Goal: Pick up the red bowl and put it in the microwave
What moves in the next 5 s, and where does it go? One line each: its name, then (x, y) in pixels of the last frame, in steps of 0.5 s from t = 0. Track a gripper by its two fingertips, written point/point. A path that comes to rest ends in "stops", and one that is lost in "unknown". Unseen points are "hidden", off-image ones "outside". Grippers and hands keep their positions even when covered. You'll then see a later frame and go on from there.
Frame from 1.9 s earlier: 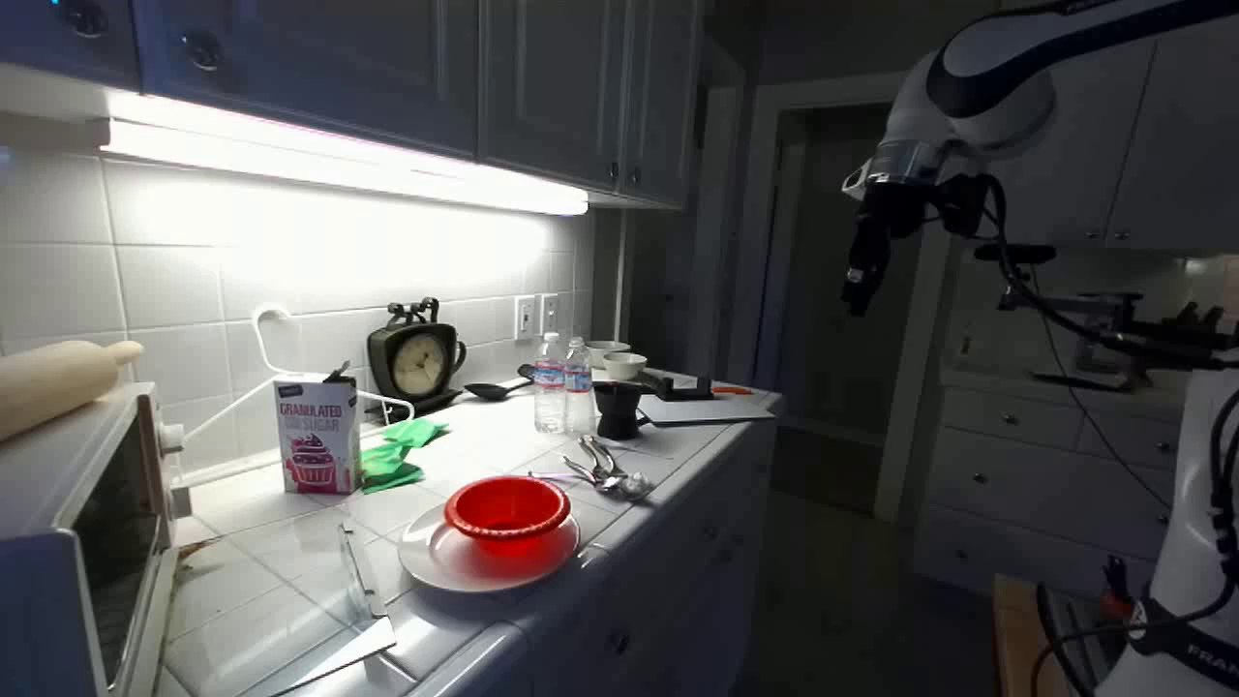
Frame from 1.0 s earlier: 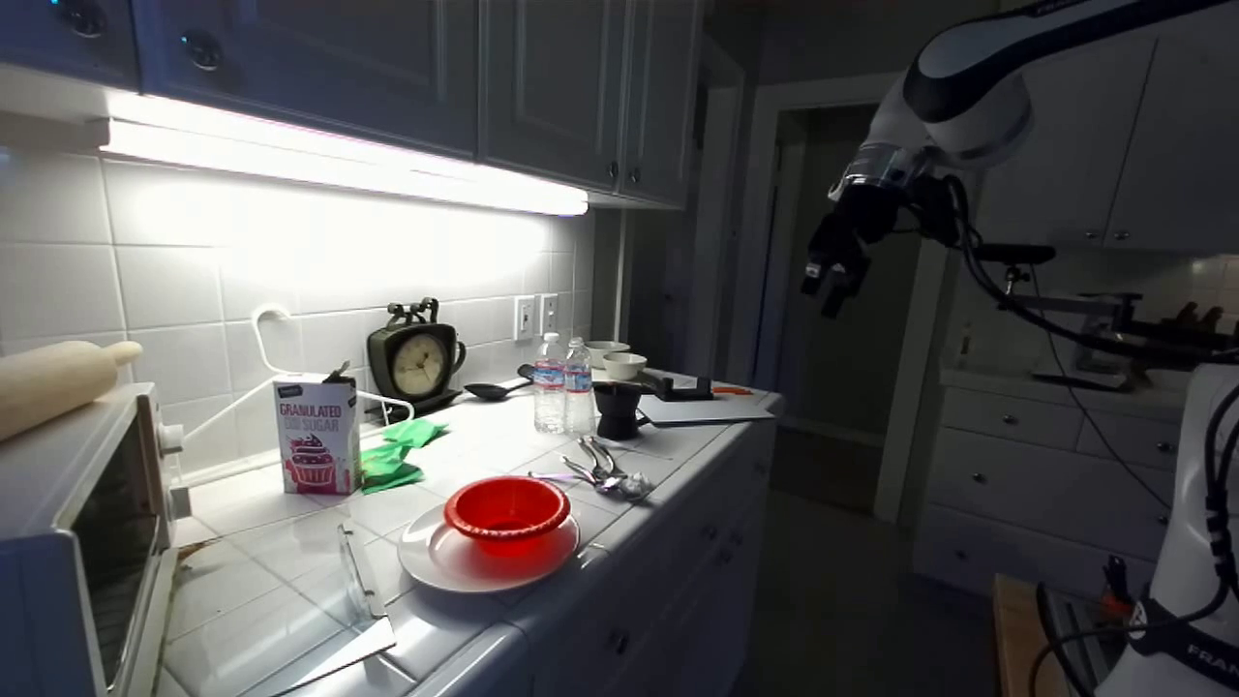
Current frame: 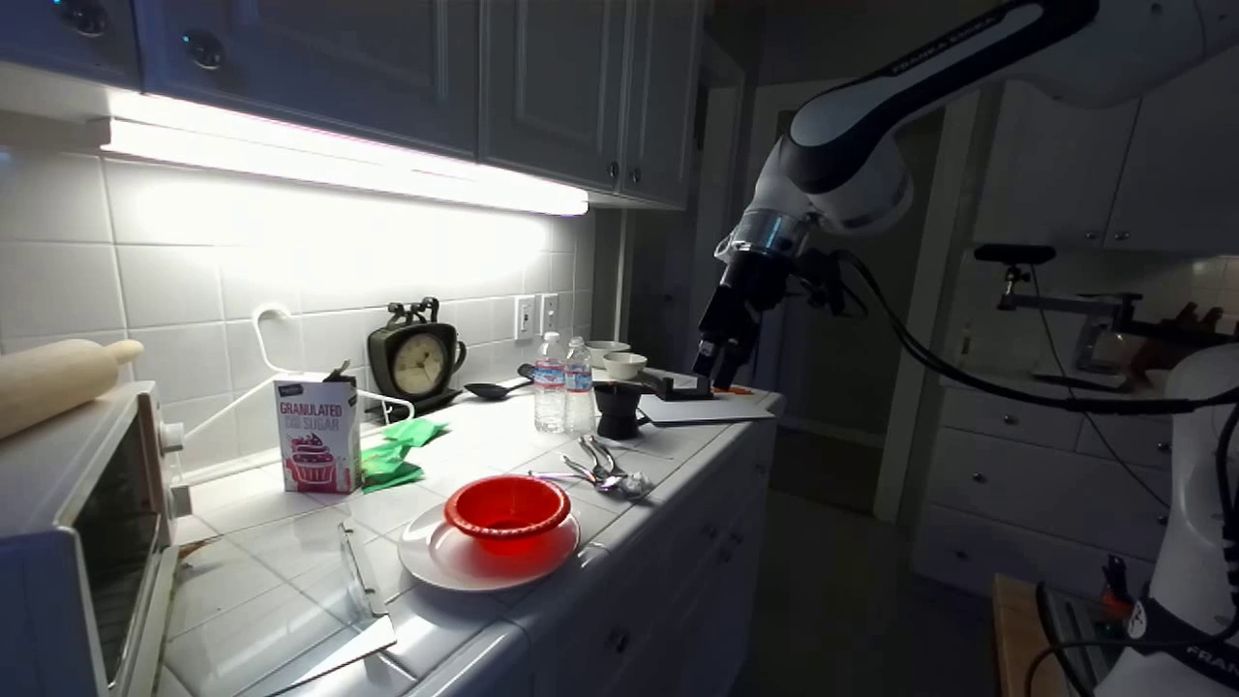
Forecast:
red bowl: (507, 517) (507, 517) (507, 517) (507, 517) (507, 517) (507, 517) (483, 522) (452, 501) (429, 475) (411, 471) (408, 474)
gripper: (720, 389)/(701, 376) (708, 387)/(685, 374) (671, 420)/(650, 407) (631, 446)/(609, 434) (601, 469)/(575, 457) (572, 489)/(547, 482) (531, 507)/(517, 505) (492, 484)/(490, 483) (475, 450)/(473, 448) (461, 456)/(459, 454) (462, 456)/(459, 454)

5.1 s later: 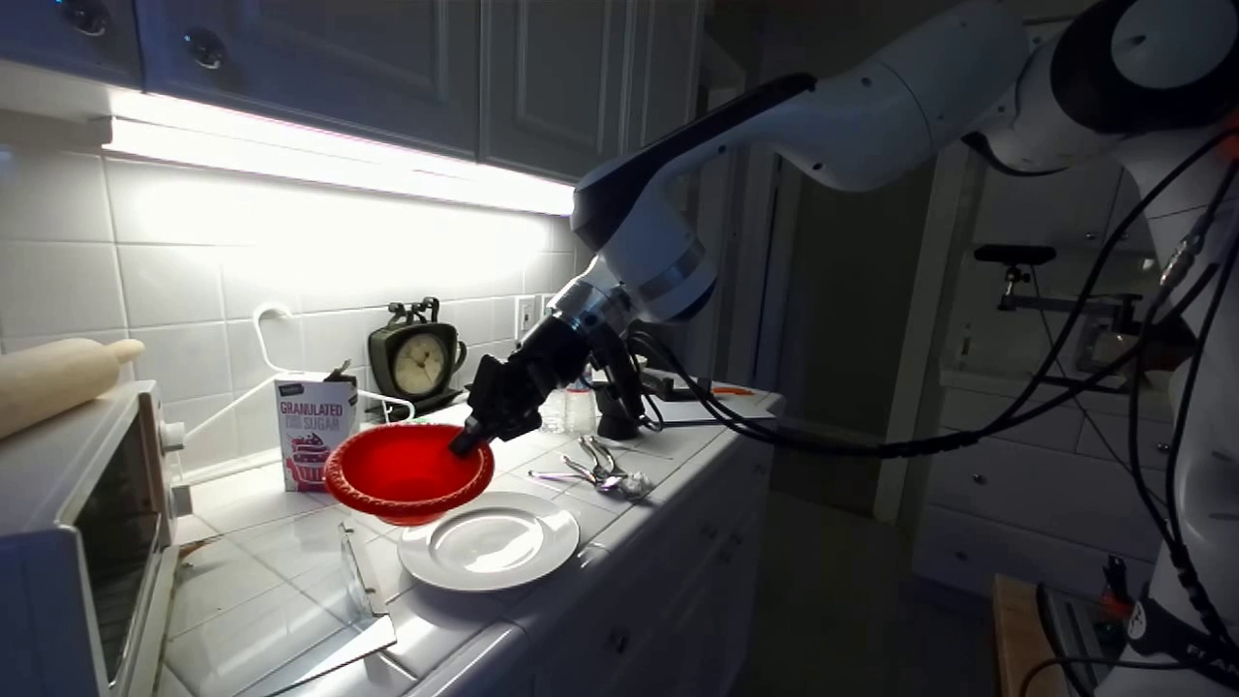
red bowl: (408, 474) (343, 494) (289, 506) (242, 521) (195, 542) (163, 555) (136, 562) (122, 565) (118, 565) (106, 563) (96, 561)
gripper: (460, 457)/(458, 455) (407, 475)/(404, 473) (362, 486)/(359, 484) (323, 504)/(320, 502) (277, 521)/(273, 519) (244, 538)/(241, 535) (221, 543)/(206, 535) (207, 574)/(145, 540) (216, 542)/(134, 491) (203, 523)/(151, 492) (187, 527)/(180, 523)

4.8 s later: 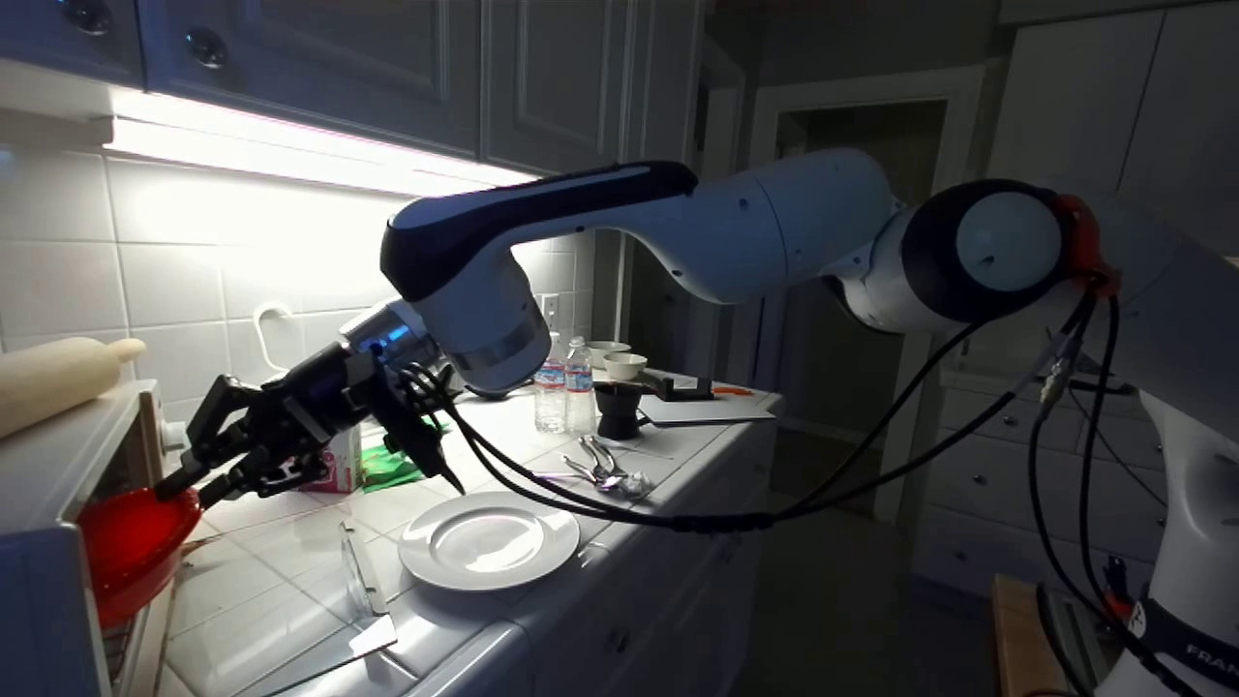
red bowl: (93, 560) (101, 564) (109, 569) (110, 569) (110, 569) (110, 569) (110, 569) (95, 570) (68, 574) (65, 572) (75, 570)
gripper: (190, 513)/(165, 498) (197, 533)/(193, 531) (224, 522)/(177, 496) (273, 508)/(201, 468) (290, 518)/(259, 504) (272, 540)/(271, 540) (246, 558)/(245, 558) (204, 557)/(203, 556) (165, 555)/(164, 555) (163, 535)/(146, 529) (265, 478)/(201, 452)

